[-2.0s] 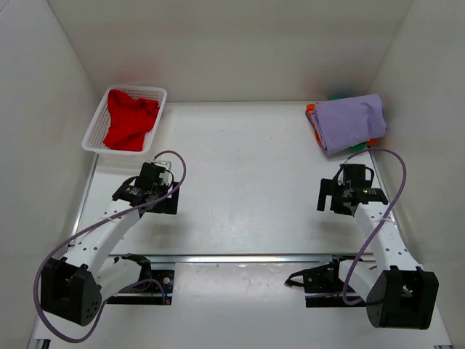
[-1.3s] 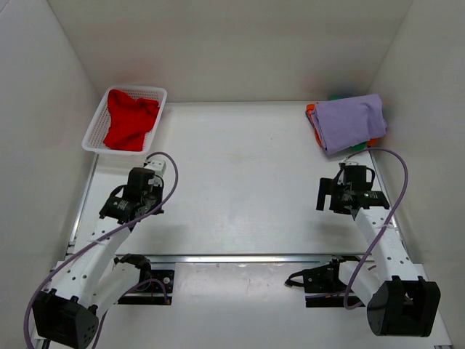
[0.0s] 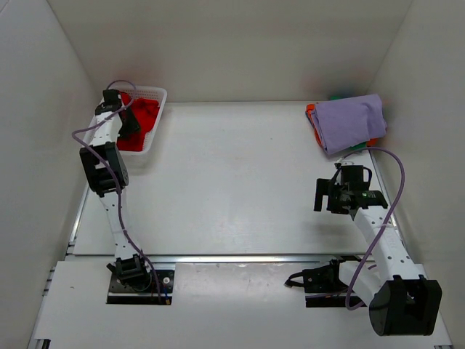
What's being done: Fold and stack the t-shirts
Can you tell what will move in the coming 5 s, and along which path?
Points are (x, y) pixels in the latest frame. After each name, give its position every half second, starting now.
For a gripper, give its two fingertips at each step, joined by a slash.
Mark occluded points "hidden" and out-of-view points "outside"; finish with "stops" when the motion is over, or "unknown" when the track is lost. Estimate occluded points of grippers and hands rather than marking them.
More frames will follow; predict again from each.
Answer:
red t-shirt: (131, 120) (131, 112) (190, 139) (245, 212) (244, 211) (244, 211) (243, 211) (234, 211) (204, 220) stops
robot's left gripper: (128, 139)/(139, 134) (130, 99)/(130, 99) (146, 44)/(146, 44) (183, 189)/(188, 187) (180, 201)/(189, 197) (179, 212)/(189, 208) (189, 214)/(193, 212) (160, 145)/(160, 145) (159, 153)/(159, 153) (158, 156)/(158, 156) (160, 159)/(160, 159)
robot's right gripper: (317, 207)/(342, 209) (316, 208)/(341, 211) (317, 207)/(341, 209) (312, 206)/(336, 207) (297, 213)/(320, 212) (295, 214)/(317, 213) (295, 214)/(317, 213) (296, 213)/(317, 213) (271, 208)/(287, 204) (217, 196)/(226, 186) (232, 213)/(235, 210)

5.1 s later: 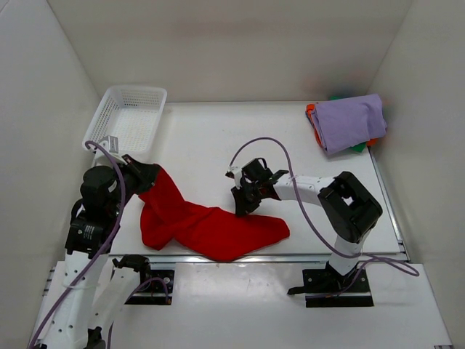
red t-shirt: (204, 222) (206, 176) (222, 194) (222, 195) (222, 195) (222, 195) (222, 194) (213, 180) (201, 170) (204, 167) (226, 158)
robot's left gripper: (161, 160)/(161, 160) (148, 143)/(148, 143) (155, 159)/(155, 159) (159, 162)/(159, 162) (161, 164)/(161, 164) (163, 165)/(163, 165) (163, 165)/(163, 165) (150, 114)/(150, 114) (130, 94)/(130, 94) (112, 68)/(112, 68) (177, 100)/(177, 100)
robot's right gripper: (237, 216)/(237, 216) (274, 161)/(274, 161) (288, 201)/(294, 200) (276, 184)/(284, 183) (262, 179)/(271, 176) (258, 177)/(267, 174) (261, 173)/(261, 173) (279, 124)/(279, 124) (311, 135)/(311, 135) (343, 119)/(343, 119) (304, 118)/(304, 118)

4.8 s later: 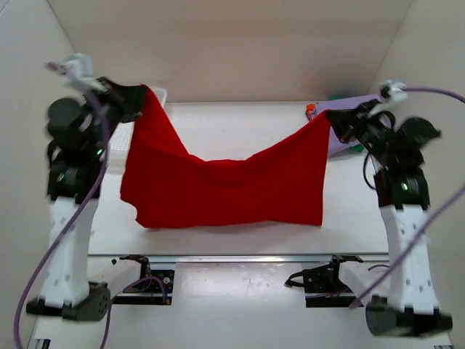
red t-shirt: (222, 181) (234, 113) (223, 105) (239, 168) (240, 173) (240, 176) (241, 172) (241, 168) (241, 166) stops
robot's left gripper: (152, 78)/(152, 78) (174, 50)/(174, 50) (169, 98)/(169, 98) (184, 193)/(184, 193) (178, 200)/(178, 200) (174, 203)/(174, 203) (177, 167)/(177, 167) (181, 143)/(181, 143) (177, 138)/(177, 138) (173, 139)/(173, 139) (173, 143)/(173, 143)
robot's right gripper: (325, 111)/(325, 111) (308, 72)/(308, 72) (318, 116)/(318, 116) (307, 196)/(307, 196) (310, 214)/(310, 214) (312, 227)/(312, 227) (314, 222)/(314, 222) (315, 208)/(315, 208) (315, 199)/(315, 199) (316, 195)/(316, 195) (318, 187)/(318, 187)

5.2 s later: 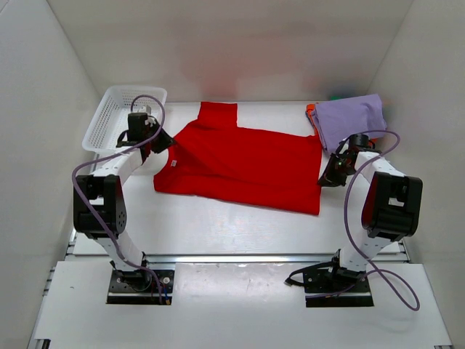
red t-shirt: (240, 163) (240, 163) (240, 164) (240, 170) (234, 191) (235, 197) (235, 197) (235, 197) (235, 197) (235, 197) (236, 201)
robot's left gripper: (174, 142)/(175, 141) (177, 135)/(177, 135) (192, 176)/(192, 176) (193, 189)/(193, 189) (182, 223)/(182, 223) (187, 168)/(189, 167) (186, 137)/(196, 135) (182, 140)/(194, 139) (196, 144)/(196, 144) (195, 143)/(195, 143) (186, 143)/(186, 143)
robot's right gripper: (318, 184)/(318, 184) (317, 177)/(318, 177) (290, 189)/(290, 189) (289, 195)/(289, 195) (293, 221)/(293, 221) (302, 187)/(307, 188) (309, 169)/(315, 171) (308, 161)/(321, 167) (307, 157)/(320, 163) (311, 158)/(311, 158) (318, 155)/(318, 155)

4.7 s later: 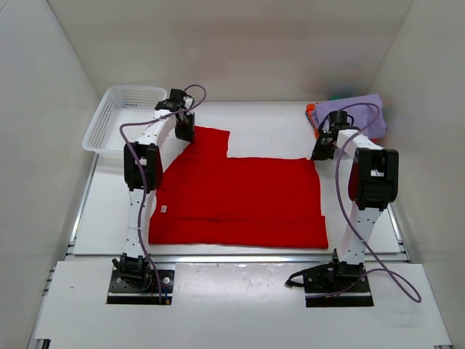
red t-shirt: (235, 197) (236, 203) (236, 210) (235, 214) (235, 214) (239, 205) (244, 188) (233, 186) (228, 180) stops
robot's left gripper: (192, 142)/(192, 142) (185, 146)/(185, 146) (175, 182)/(175, 182) (173, 201)/(173, 201) (169, 196)/(175, 196) (188, 208)/(189, 208) (228, 143)/(229, 143) (239, 141)/(239, 141) (232, 132)/(233, 132) (224, 120)/(227, 119) (192, 232)/(200, 230)
robot's right gripper: (312, 159)/(312, 159) (319, 166)/(319, 166) (321, 186)/(321, 186) (323, 201)/(323, 201) (321, 198)/(331, 202) (304, 195)/(304, 195) (285, 217)/(285, 217) (245, 236)/(245, 236) (244, 230)/(244, 230) (254, 202)/(259, 204) (257, 239)/(266, 242)

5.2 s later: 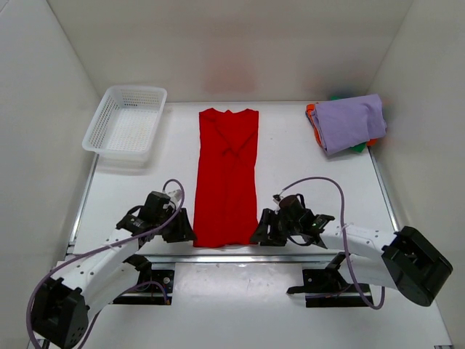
red t-shirt: (227, 178) (227, 178) (230, 189) (230, 172) (230, 163) (230, 163) (230, 164) (230, 173) (233, 198) (234, 172) (233, 171)
robot's left gripper: (188, 238)/(197, 236) (194, 240)/(195, 240) (197, 252)/(197, 252) (200, 191)/(200, 191) (194, 160)/(200, 157) (191, 192)/(199, 186) (196, 202)/(199, 200) (195, 213)/(195, 213) (197, 240)/(197, 240) (200, 147)/(202, 146) (193, 147)/(198, 143)
robot's right gripper: (251, 241)/(259, 243) (251, 243)/(251, 243) (256, 259)/(256, 259) (257, 209)/(257, 209) (255, 165)/(259, 167) (260, 196)/(269, 200) (257, 202)/(259, 203) (261, 218)/(261, 218) (265, 243)/(265, 243) (267, 147)/(267, 148) (259, 156)/(269, 162)

